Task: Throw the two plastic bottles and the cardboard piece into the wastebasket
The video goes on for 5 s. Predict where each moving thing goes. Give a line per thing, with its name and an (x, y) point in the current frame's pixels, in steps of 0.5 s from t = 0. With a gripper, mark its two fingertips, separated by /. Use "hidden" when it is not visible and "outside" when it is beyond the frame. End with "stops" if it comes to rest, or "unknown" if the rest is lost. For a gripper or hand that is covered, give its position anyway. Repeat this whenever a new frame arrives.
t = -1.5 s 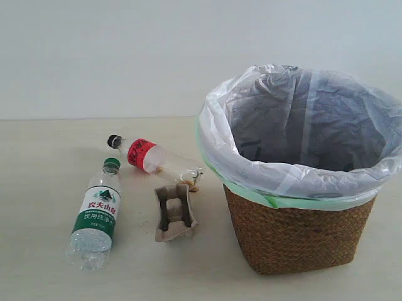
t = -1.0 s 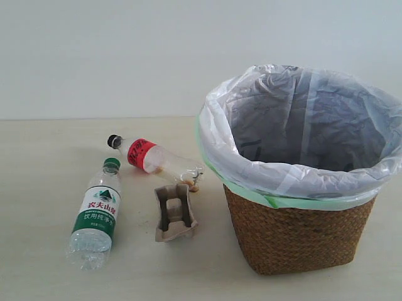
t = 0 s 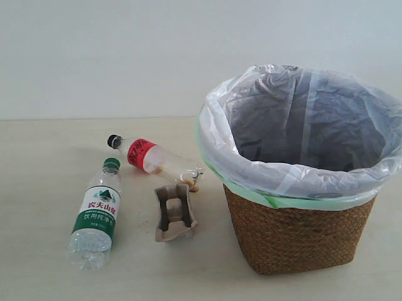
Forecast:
green-label water bottle: (97, 215) (97, 215) (97, 215) (97, 215) (97, 215) (97, 215) (94, 216) (88, 217) (93, 193) (141, 111) (188, 30)
robot's left gripper: outside outside outside outside (60, 188)/(103, 176) (63, 230)/(107, 221) (67, 232)/(109, 223) (75, 244)/(109, 237) (50, 236)/(86, 235) outside (163, 70)/(187, 45)

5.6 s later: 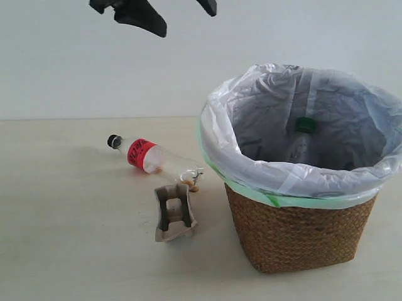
brown molded cardboard piece: (175, 213) (175, 213) (175, 213) (175, 213) (175, 213) (176, 212) (180, 209) (183, 209) (187, 211) (146, 214) (60, 202)
robot's left gripper: (165, 27)/(212, 6) (83, 66)/(131, 64) (71, 182)/(119, 185) (133, 204)/(174, 197) (145, 201)/(185, 192) (147, 197)/(186, 190) (154, 214)/(192, 206) (164, 207)/(202, 198) (174, 214)/(212, 210) (143, 224)/(162, 227) (59, 207)/(83, 211)

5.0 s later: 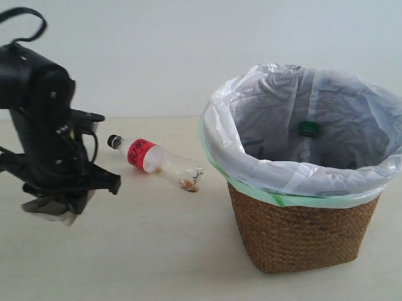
brown molded cardboard piece: (60, 202) hidden (1, 194) (3, 198) hidden (195, 33) hidden hidden hidden hidden hidden
robot's left gripper: (59, 207)/(83, 211) outside outside/(7, 202) outside outside (210, 19)/outside (97, 61)/(152, 70) (104, 150)/(112, 190) (137, 128)/(138, 169) (75, 145)/(119, 149) (140, 148)/(174, 125)

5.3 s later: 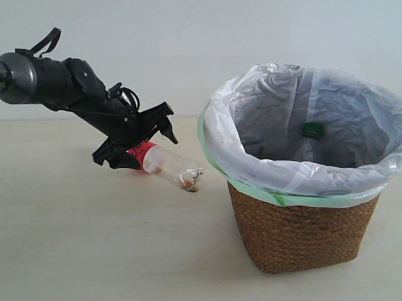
red-label cola bottle: (158, 162) (152, 167) (131, 172) (115, 174) (110, 173) (107, 173) (102, 169) (95, 160) (37, 127) hidden hidden
robot's left gripper: (142, 166)/(176, 143) (141, 178)/(175, 156) (95, 206)/(139, 198) (75, 187)/(120, 188) (84, 172)/(126, 177) (83, 176)/(123, 184) (92, 178)/(115, 184) (86, 183)/(110, 188) outside/(26, 167) outside outside

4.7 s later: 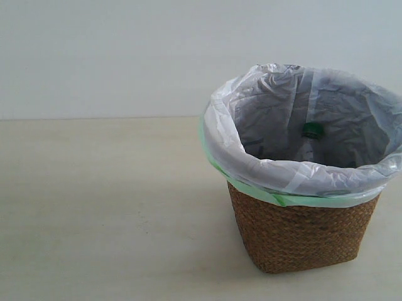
red-label cola bottle: hidden hidden (124, 98) (326, 89) (329, 108) stops
robot's left gripper: outside outside (114, 123)/(140, 119) (207, 36)/(256, 18) (123, 32)/(170, 37) (27, 90)/(63, 103) (21, 142)/(24, 141) (35, 171)/(37, 171) outside outside outside

